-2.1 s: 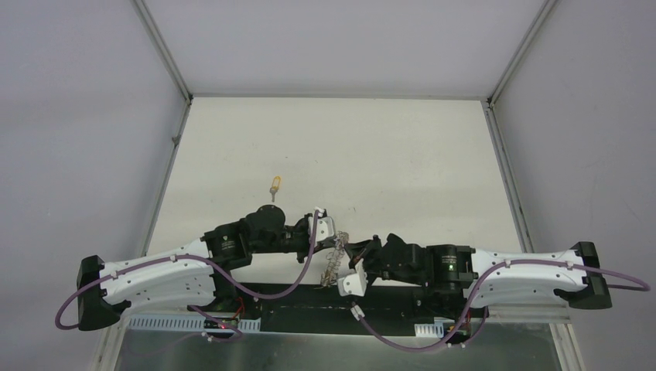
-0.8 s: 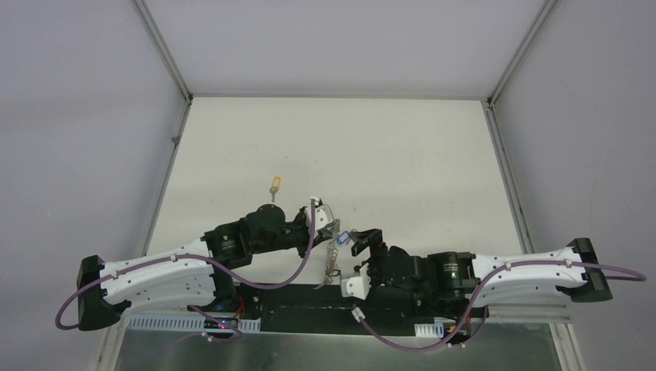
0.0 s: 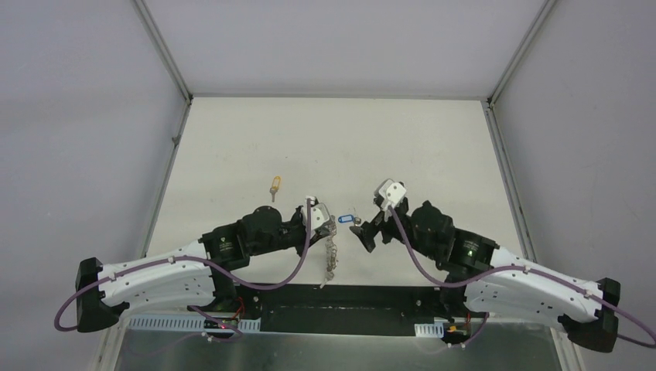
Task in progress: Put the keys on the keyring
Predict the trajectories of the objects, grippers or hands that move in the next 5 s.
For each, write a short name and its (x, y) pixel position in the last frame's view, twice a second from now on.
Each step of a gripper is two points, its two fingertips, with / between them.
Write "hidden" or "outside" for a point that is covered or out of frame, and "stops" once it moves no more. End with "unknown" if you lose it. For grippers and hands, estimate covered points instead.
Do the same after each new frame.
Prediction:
robot's left gripper: (329, 231)/(329, 231) (329, 229)/(329, 229) (335, 232)/(335, 232) (337, 233)/(337, 233) (333, 229)/(335, 238) (339, 234)/(340, 241) (340, 237)/(341, 241) (343, 240)/(343, 240) (334, 242)/(334, 242) (326, 239)/(326, 239) (327, 241)/(327, 241)
robot's right gripper: (350, 227)/(372, 202) (346, 236)/(350, 220) (341, 244)/(341, 233) (340, 236)/(340, 236) (341, 238)/(341, 238) (342, 239)/(342, 239) (342, 240)/(342, 240) (343, 241)/(343, 241) (342, 231)/(354, 204) (357, 190)/(379, 193) (353, 204)/(365, 207)

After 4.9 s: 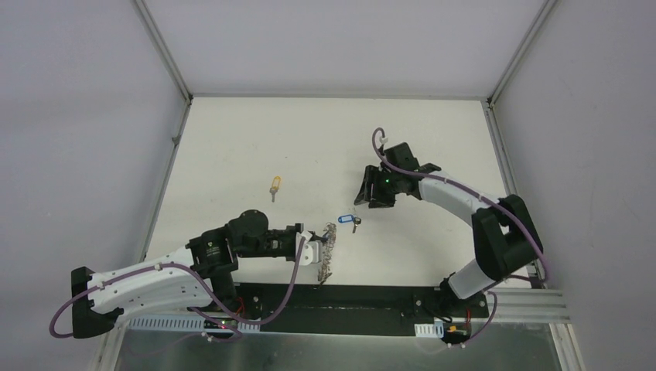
key with blue tag: (350, 220) (350, 220) (351, 220) (352, 220) (352, 220) (352, 220) (353, 217) (360, 208) (367, 221) (355, 235) (344, 238)
robot's right gripper: (356, 202)/(368, 205) (352, 213)/(356, 214) (353, 216)/(355, 217) (357, 216)/(361, 216) (357, 223)/(359, 223) (358, 219)/(360, 218) (358, 218)/(358, 218) (363, 203)/(363, 203) (370, 221)/(370, 221) (360, 238)/(360, 238) (344, 238)/(344, 238)

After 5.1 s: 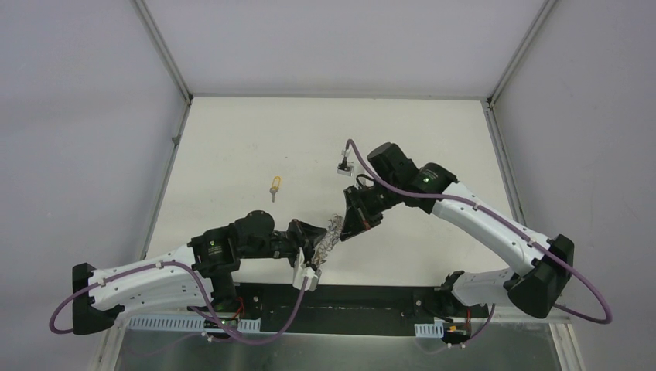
large metal keyring with small rings: (326, 243) (324, 248) (322, 252) stops
key with blue tag: (341, 238) (338, 240) (335, 242) (334, 245) stops
robot's right gripper: (341, 238)/(341, 238) (335, 241)/(335, 241) (333, 242)/(333, 242) (334, 244)/(334, 244) (338, 246)/(338, 246) (333, 250)/(333, 250) (331, 249)/(331, 249) (334, 245)/(334, 245) (336, 249)/(336, 249) (334, 249)/(334, 249) (332, 245)/(332, 245)

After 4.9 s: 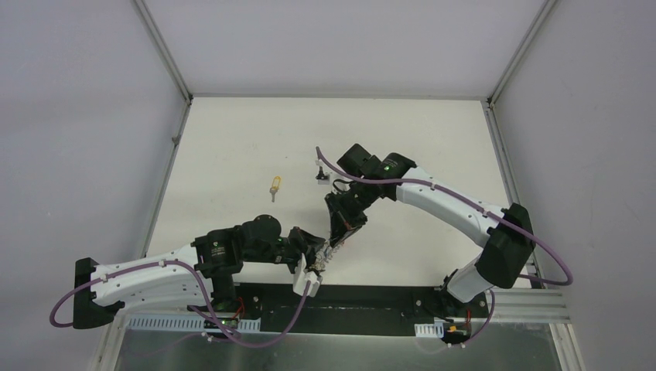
large metal keyring with small rings: (322, 257) (323, 255) (324, 256) (331, 255) (345, 248) (354, 247) (352, 248) stops
robot's left gripper: (325, 243)/(325, 243) (325, 243)/(325, 243) (325, 243)/(325, 243) (328, 245)/(328, 245) (347, 231)/(347, 231) (354, 231)/(354, 231) (351, 231)/(351, 231) (351, 233)/(351, 233) (351, 234)/(351, 234) (348, 228)/(350, 239) (337, 222)/(340, 239)
robot's right gripper: (332, 245)/(332, 245) (335, 247)/(335, 247) (338, 248)/(338, 248) (344, 233)/(349, 229) (355, 235)/(362, 223) (354, 231)/(355, 223) (356, 239)/(356, 232) (352, 238)/(352, 235) stops

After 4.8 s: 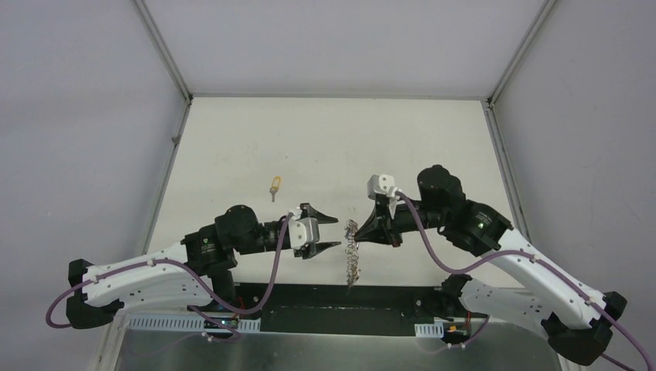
robot's left gripper: (337, 222)/(341, 240) (347, 235)/(347, 246) (361, 237)/(361, 246) (363, 243)/(363, 243) (362, 241)/(362, 244) (359, 242)/(359, 246) (359, 245)/(359, 245) (360, 245)/(360, 245) (360, 245)/(360, 245) (364, 244)/(364, 244) (368, 245)/(368, 245)
robot's right gripper: (354, 238)/(354, 238) (365, 244)/(365, 244) (364, 243)/(364, 243) (364, 245)/(364, 245) (363, 245)/(363, 245) (362, 244)/(362, 244) (362, 244)/(362, 244) (362, 245)/(362, 245) (360, 250)/(364, 234) (371, 248)/(378, 220) (369, 245)/(370, 237)

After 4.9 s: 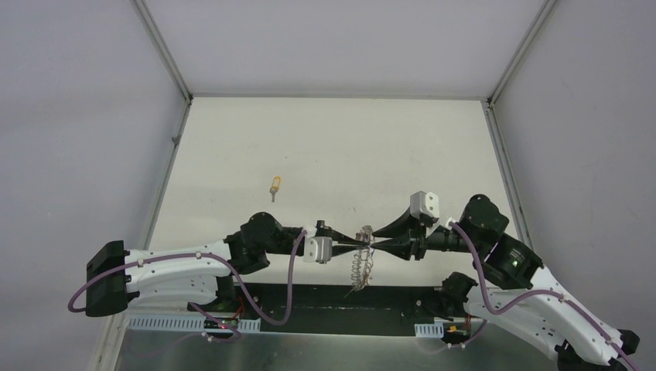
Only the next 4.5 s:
robot's left gripper: (368, 245)/(368, 245) (367, 246)/(367, 246) (366, 247)/(366, 247) (362, 242)/(362, 250) (361, 239)/(359, 252) (362, 253)/(360, 260) (363, 257)/(363, 258) (363, 256)/(363, 258) (365, 255)/(365, 255) (359, 251)/(359, 251)
robot's right gripper: (370, 244)/(370, 236) (368, 256)/(367, 239) (365, 247)/(365, 247) (364, 249)/(364, 249) (362, 250)/(362, 250) (364, 256)/(364, 256) (364, 256)/(364, 256) (364, 256)/(364, 256) (364, 255)/(364, 255) (364, 257)/(365, 239)

